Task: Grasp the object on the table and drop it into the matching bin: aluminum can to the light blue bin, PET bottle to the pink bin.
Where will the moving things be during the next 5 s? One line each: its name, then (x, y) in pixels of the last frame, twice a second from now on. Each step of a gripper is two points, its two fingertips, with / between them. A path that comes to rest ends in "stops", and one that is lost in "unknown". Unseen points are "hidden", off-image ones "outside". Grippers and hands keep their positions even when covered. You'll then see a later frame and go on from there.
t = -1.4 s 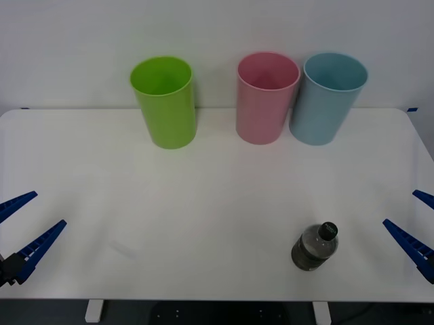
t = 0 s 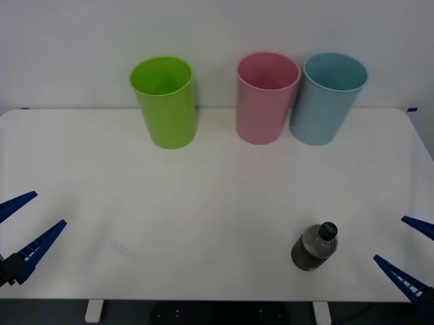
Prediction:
PET bottle with black cap: (315, 247) (315, 247) (315, 247) (315, 247) (315, 247) (315, 247) (315, 247) (317, 245) (324, 230) (332, 202) (342, 169)
robot's right gripper: (380, 256)/(404, 221) (368, 277)/(389, 236) (349, 280)/(367, 240) (326, 274)/(343, 237) (305, 265)/(324, 230) (293, 261)/(314, 227) (297, 254)/(310, 233) (303, 244)/(307, 237) (309, 230)/(313, 224) (316, 201)/(321, 195) (324, 173)/(329, 167)

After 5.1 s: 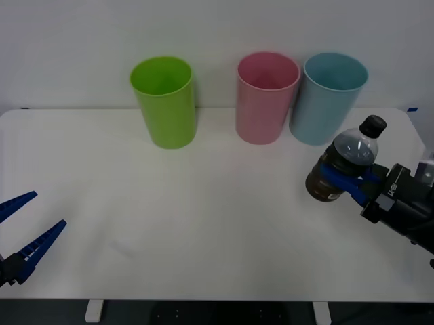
PET bottle with black cap: (344, 160) (339, 120) (333, 80) (327, 42) (309, 38) (291, 34) (278, 30) (275, 50) (267, 97) (261, 103) (260, 103)
robot's right gripper: (325, 161)/(330, 156) (329, 107)/(334, 102) (325, 66)/(331, 62) (311, 42)/(316, 39) (287, 36)/(294, 33) (268, 29)/(274, 27) (266, 28)/(272, 26) (256, 33)/(283, 20) (257, 34)/(290, 19) (274, 51)/(307, 31) (304, 92)/(337, 66)

